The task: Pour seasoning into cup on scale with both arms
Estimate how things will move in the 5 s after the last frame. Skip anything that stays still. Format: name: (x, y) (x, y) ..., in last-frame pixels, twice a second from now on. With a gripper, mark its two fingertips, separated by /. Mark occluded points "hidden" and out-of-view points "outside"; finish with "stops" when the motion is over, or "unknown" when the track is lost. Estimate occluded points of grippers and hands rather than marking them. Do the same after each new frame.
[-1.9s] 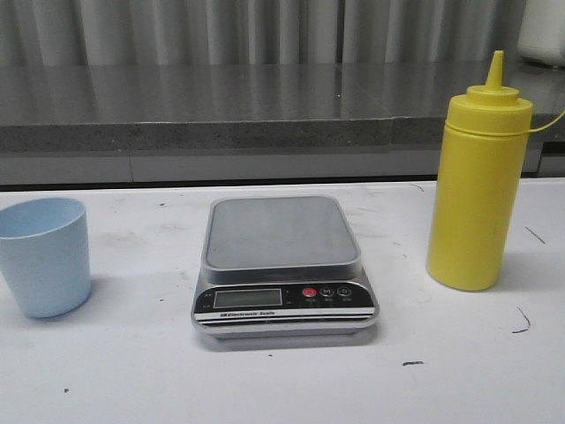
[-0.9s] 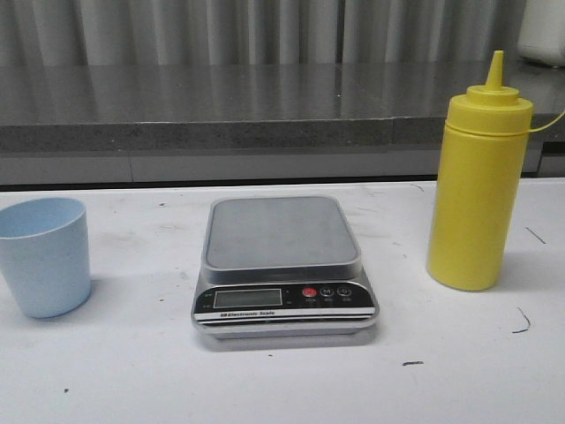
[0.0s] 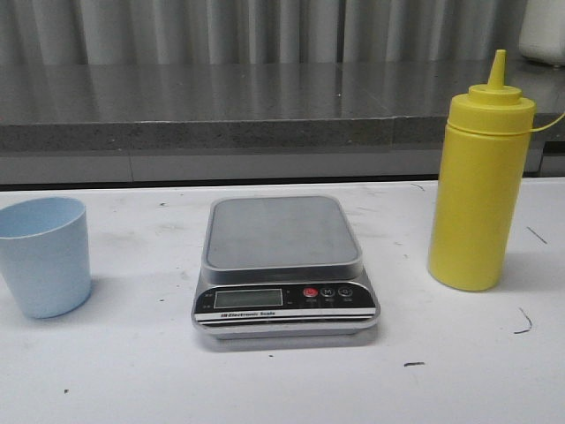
light blue cup: (42, 256) (42, 256) (42, 256) (42, 256) (43, 255) (51, 228) (59, 201) (72, 173) (221, 165) (271, 185) (278, 190)
robot's left gripper: outside outside outside outside (0, 137)/(70, 148) (39, 256)/(100, 278) (62, 281)/(73, 286) (107, 180)/(110, 181) (282, 168)/(285, 169) (303, 185)/(307, 186) (286, 172)/(329, 184)

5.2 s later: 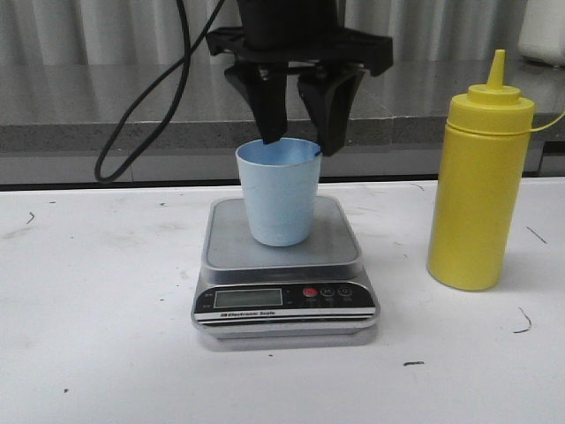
robot's left gripper: (285, 138)/(326, 149) (283, 84)/(284, 85) (60, 74)/(60, 74) outside outside stops
robot's right gripper: outside outside outside outside outside outside (554, 204)/outside (488, 234)/outside (443, 223)/(514, 228) (427, 230)/(494, 236) (433, 230)/(488, 231)

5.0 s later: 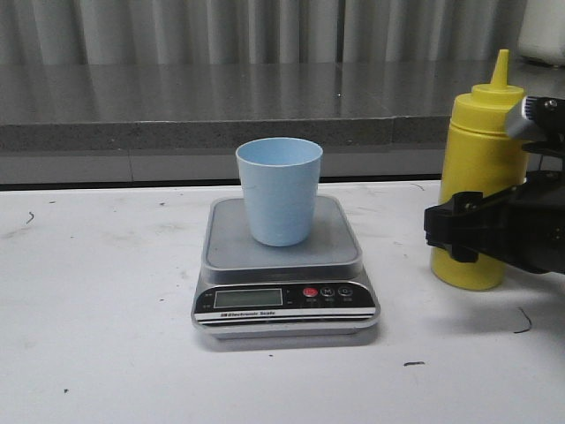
yellow squeeze bottle: (482, 181) (471, 91) (425, 72) (400, 74) (375, 77) (393, 57) (436, 31) (436, 23) (460, 78) (476, 132) (474, 164)
robot's right gripper: (432, 231)/(488, 233) (428, 147)/(480, 121) (412, 121)/(444, 71) (397, 99)/(404, 41) (375, 96)/(373, 40) (391, 103)/(423, 56) (389, 66)/(446, 62) (387, 42)/(445, 41) (413, 127)/(473, 124) (428, 179)/(490, 178) (428, 218)/(487, 216)

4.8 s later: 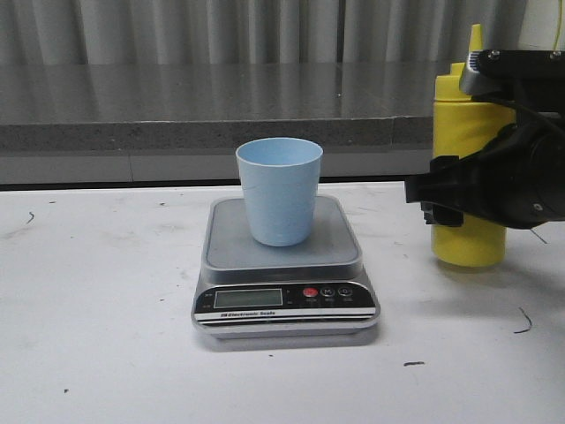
yellow squeeze bottle: (472, 161) (475, 169) (478, 176) (480, 177) stops
robot's right gripper: (428, 204)/(488, 202) (428, 218)/(487, 217) (424, 218)/(490, 216) (448, 229)/(520, 224) (489, 206)/(563, 202) outside outside stops

